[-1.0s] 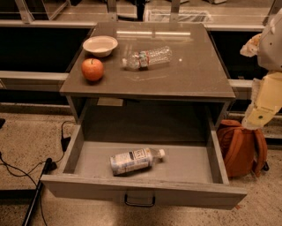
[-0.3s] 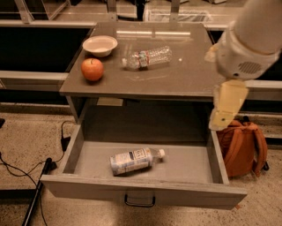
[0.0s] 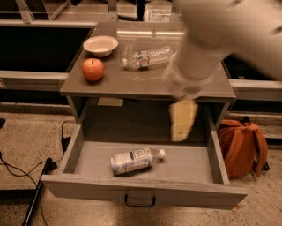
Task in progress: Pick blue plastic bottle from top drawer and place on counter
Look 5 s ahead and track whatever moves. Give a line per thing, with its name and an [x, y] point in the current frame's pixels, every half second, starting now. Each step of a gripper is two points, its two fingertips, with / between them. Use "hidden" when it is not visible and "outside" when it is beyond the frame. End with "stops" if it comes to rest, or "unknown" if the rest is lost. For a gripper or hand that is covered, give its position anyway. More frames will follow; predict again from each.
blue-labelled plastic bottle: [136, 161] [136, 161] [136, 161] [136, 161] [136, 161] [136, 161] [135, 157] [142, 142] [153, 118] [168, 108] [183, 98]
robot gripper with yellow fingers: [178, 140]/[175, 127] [163, 157]/[160, 142] [160, 160]/[155, 145] [153, 164]/[149, 148] [146, 170]/[143, 154] [143, 173]/[139, 157] [141, 168]/[137, 154] [148, 152]/[143, 139] [159, 128]/[155, 116] [174, 119]/[169, 106] [188, 110]/[184, 96]

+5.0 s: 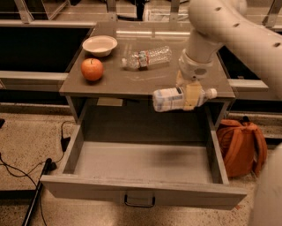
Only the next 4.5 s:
blue-labelled plastic bottle: [183, 98] [188, 90] [193, 83] [196, 78] [193, 73] [195, 70] [192, 71] [189, 71] [190, 68] [188, 69]
robot gripper with yellow fingers: [188, 110]/[184, 96] [191, 103]/[187, 89] [195, 97]/[191, 83] [196, 92]/[193, 78] [192, 86]/[190, 73] [193, 83]/[192, 70] [189, 84]/[189, 70] [186, 83]/[186, 70] [186, 81]/[187, 67] [192, 85]/[193, 68]

